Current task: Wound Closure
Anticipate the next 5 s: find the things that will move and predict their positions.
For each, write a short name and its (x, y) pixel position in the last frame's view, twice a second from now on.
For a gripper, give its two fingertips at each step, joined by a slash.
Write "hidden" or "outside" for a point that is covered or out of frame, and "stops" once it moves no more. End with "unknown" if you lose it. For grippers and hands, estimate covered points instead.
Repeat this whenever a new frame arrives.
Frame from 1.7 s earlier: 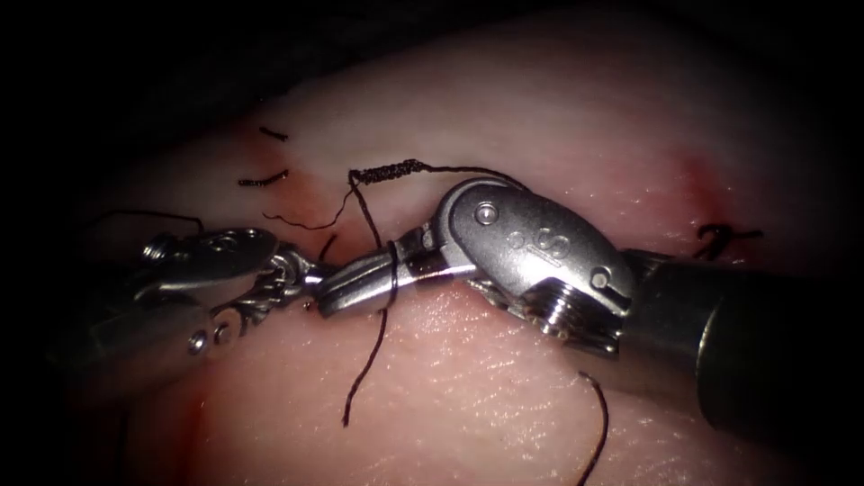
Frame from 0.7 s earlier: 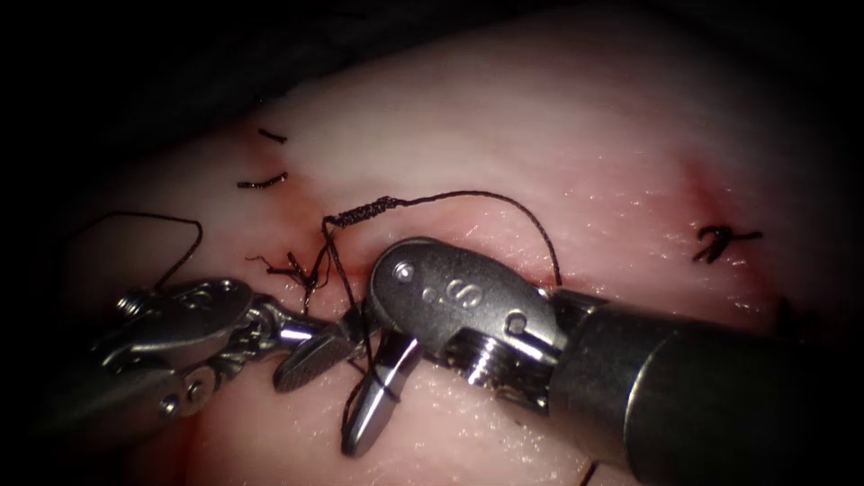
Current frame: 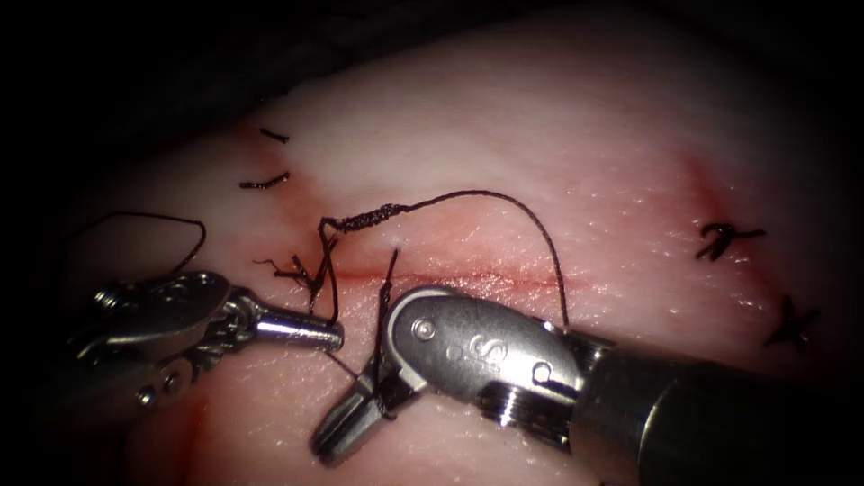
long black suture thread: (429, 250) (431, 287) (432, 324) (439, 331) (432, 331) (402, 223) (444, 234) (447, 274) (445, 305) (445, 311) (439, 317)
short black suture tail: (346, 425) (373, 334) (401, 243) (404, 216) (419, 188) (390, 205) (377, 205) (372, 206) stops
left gripper: (342, 329)/(339, 344) (315, 388)/(312, 404) (289, 447)/(285, 464) (279, 484)/(275, 484) (305, 471)/(301, 484) (283, 165)/(282, 182) (348, 268)/(345, 294) (352, 367)/(349, 391) (328, 327)/(326, 436) (216, 301)/(170, 472) (267, 219)/(209, 484)
right gripper: (315, 447)/(328, 463) (345, 350)/(359, 365) (375, 252)/(390, 267) (370, 220)/(382, 235) (383, 182)/(396, 197) (397, 242)/(451, 379) (534, 209)/(547, 322) (528, 193)/(505, 283) (534, 197)/(522, 227) (551, 207)/(545, 225) (552, 221)/(547, 240)

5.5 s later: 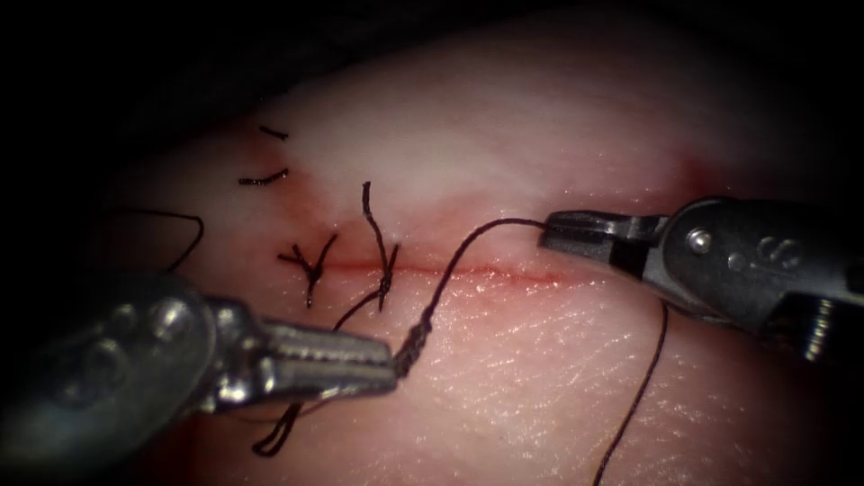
long black suture thread: (445, 317) (412, 317) (408, 340) (410, 380) (385, 412) (329, 384) (323, 313) (340, 232) (371, 220) (389, 231) (394, 250)
short black suture tail: (367, 207) (367, 207) (366, 207) (365, 207) (365, 207) (365, 207) (365, 207) (412, 208) (391, 204) (367, 201) (366, 201)
left gripper: (391, 352)/(396, 382) (286, 306)/(289, 335) (201, 344)/(200, 374) (179, 414)/(174, 433) (243, 479)/(235, 484) (240, 368)/(227, 393) (253, 214)/(242, 243) (269, 62)/(264, 91) (277, 101)/(274, 127) (268, 170)/(266, 195) (248, 223)/(248, 251)
right gripper: (547, 219)/(541, 239) (536, 259)/(531, 282) outside outside (223, 246)/(221, 271) (183, 305)/(185, 328) (197, 367)/(204, 389) (203, 388)/(213, 410) (229, 292)/(233, 314) (254, 226)/(251, 246) (286, 223)/(281, 240)

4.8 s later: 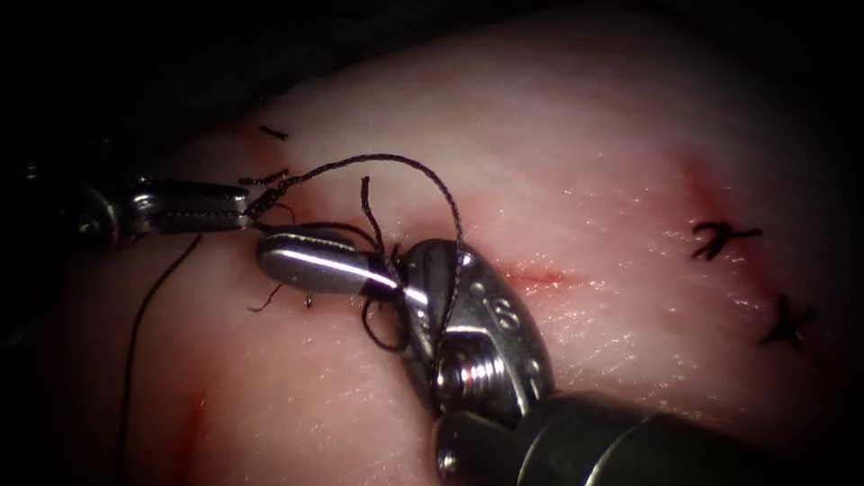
long black suture thread: (386, 243) (399, 250) (424, 266) (439, 312) (482, 340) (487, 341) (486, 338) (475, 327) (442, 270) (410, 216) (403, 196)
short black suture tail: (366, 201) (365, 202) (382, 202) (456, 215) (414, 204) (380, 199) (373, 198) (370, 198) (368, 212) (366, 242) (370, 286)
left gripper: (250, 196)/(248, 223) (261, 249)/(260, 277) (304, 294)/(303, 322) (354, 331)/(354, 359) (400, 354)/(398, 381) (416, 346)/(414, 372) (411, 334)/(409, 360) (404, 330)/(402, 357) (341, 235)/(341, 262) (335, 101)/(335, 125) (403, 3)/(403, 16)
right gripper: (262, 238)/(258, 254) (293, 206)/(287, 222) (308, 191)/(292, 232) (359, 204)/(315, 274) (421, 210)/(376, 252) (410, 211)/(367, 244) (410, 187)/(351, 229) (390, 177)/(334, 210) (375, 196)/(341, 218) (364, 229)/(346, 246) (365, 270)/(347, 286)

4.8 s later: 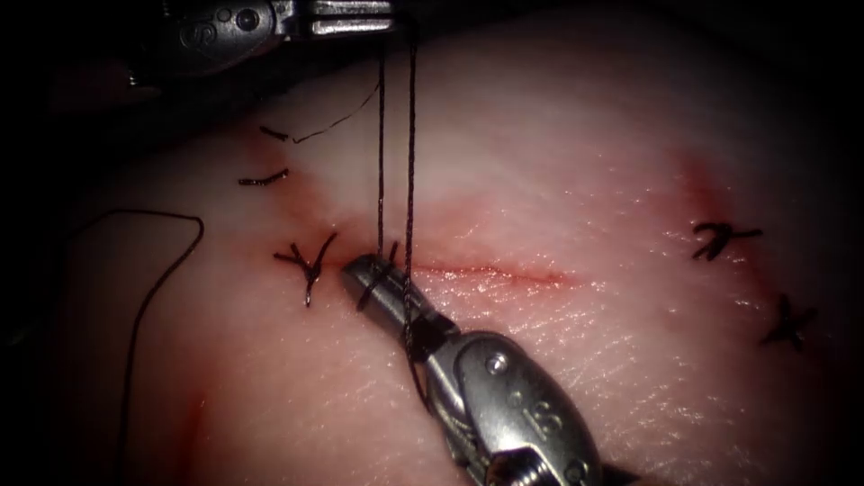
long black suture thread: (398, 196) (410, 196) (427, 196) (439, 189) (424, 189) (444, 190) (431, 196) (396, 196) (365, 196) (362, 189) (358, 189)
short black suture tail: (365, 274) (378, 305) (377, 312) (377, 327) (382, 363) stops
left gripper: (393, 5)/(393, 27) (419, 0)/(419, 0) outside outside (401, 0)/(401, 0) (340, 0)/(340, 5) (331, 0)/(331, 0) (335, 0)/(335, 2) (340, 0)/(340, 12) (336, 5)/(336, 28) (343, 4)/(343, 28)
right gripper: (359, 258)/(342, 274) (373, 288)/(356, 304) (371, 296)/(355, 312) (366, 309)/(347, 324) (391, 331)/(319, 406) (449, 312)/(375, 387) (447, 256)/(381, 321) (389, 211)/(321, 272) (337, 207)/(274, 275) (347, 189)/(283, 254) (333, 184)/(269, 250)

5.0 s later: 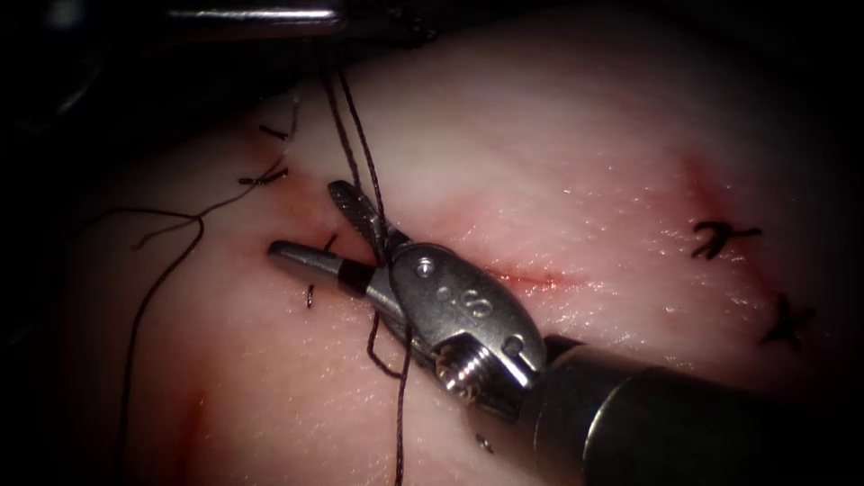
long black suture thread: (358, 189) (392, 184) (505, 190) (632, 197) (618, 204) (607, 209) (607, 209) (607, 209) (607, 209) (605, 209) (592, 210)
short black suture tail: (379, 360) (379, 360) (379, 360) (379, 360) (379, 360) (379, 360) (379, 360) (379, 360) (381, 363) (369, 352) (351, 333)
left gripper: (343, 4)/(343, 28) (370, 11)/(369, 36) (462, 2)/(461, 17) (531, 11)/(531, 45) (450, 5)/(466, 82) (378, 34)/(405, 142) (347, 203)/(356, 296) (374, 358)/(374, 432) (389, 337)/(397, 418) (383, 347)/(385, 362) (364, 330)/(366, 345)
right gripper: (333, 184)/(269, 250) (334, 190)/(309, 217) (484, 231)/(423, 312) (720, 294)/(675, 383) (771, 262)/(722, 352) (783, 237)/(732, 329) (640, 234)/(594, 341) (558, 232)/(513, 348) (532, 252)/(489, 366) (499, 262)/(460, 364) (396, 272)/(369, 372)

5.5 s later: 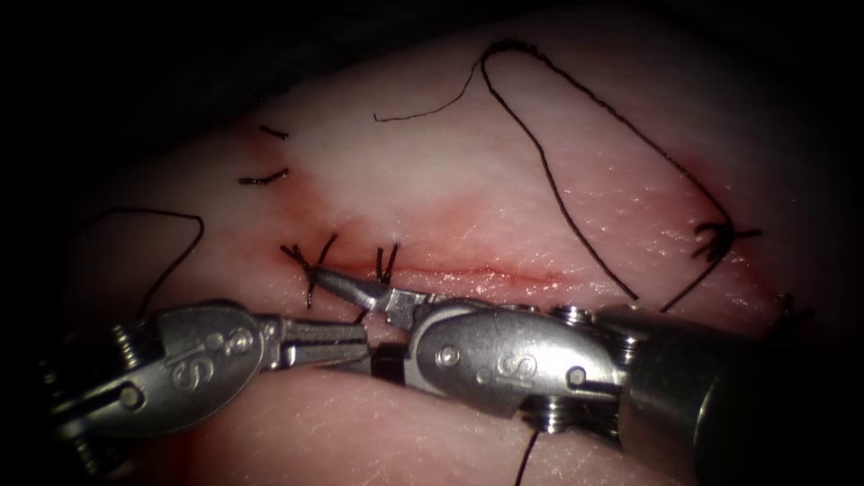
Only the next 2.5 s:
short black suture tail: (352, 340) (351, 340) (352, 339) (331, 355) (278, 416) (273, 423)
left gripper: (366, 333)/(369, 351) (373, 339)/(374, 355) (381, 336)/(382, 354) (355, 364)/(356, 382) (294, 385)/(298, 392) (213, 329)/(222, 429)
right gripper: (312, 273)/(297, 355) (296, 225)/(281, 321) (290, 228)/(277, 324) (293, 228)/(275, 324) (555, 265)/(518, 381) (574, 261)/(536, 376)

